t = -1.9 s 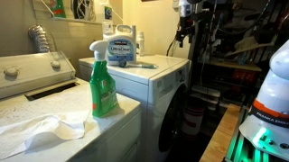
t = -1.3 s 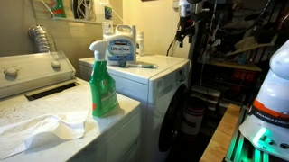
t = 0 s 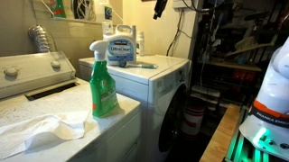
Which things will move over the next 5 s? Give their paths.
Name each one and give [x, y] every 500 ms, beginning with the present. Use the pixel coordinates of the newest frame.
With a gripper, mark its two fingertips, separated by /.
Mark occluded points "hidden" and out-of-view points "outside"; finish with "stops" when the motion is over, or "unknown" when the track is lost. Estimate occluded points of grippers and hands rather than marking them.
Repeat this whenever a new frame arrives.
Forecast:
white UltraClean detergent jug: [121, 46] [121, 46] [121, 46] [121, 46] [121, 46] [121, 46] [121, 46] [121, 46] [126, 46] [135, 46] [144, 47]
gripper: [159, 17]/[155, 19] [151, 16]/[148, 18] [147, 18]/[143, 17] [138, 20]/[135, 18] [132, 22]/[130, 19] [128, 25]/[127, 22] [125, 28]/[126, 27] [124, 30]/[124, 30] [124, 30]/[124, 31] [132, 31]/[132, 31] [146, 32]/[146, 32]

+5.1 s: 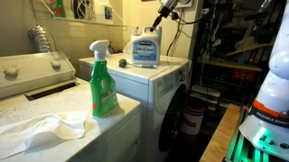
white UltraClean detergent jug: [146, 47] [162, 46] [172, 46] [169, 45] [166, 45] stops
gripper: [151, 32]/[151, 32] [169, 32]/[169, 32] [180, 33]/[179, 33] [174, 32]/[173, 32] [171, 32]/[169, 33] [171, 32]/[170, 33] [172, 32]/[170, 33] [174, 21]/[170, 23] [170, 16]/[163, 16] [163, 25]/[155, 24] [181, 22]/[173, 22]

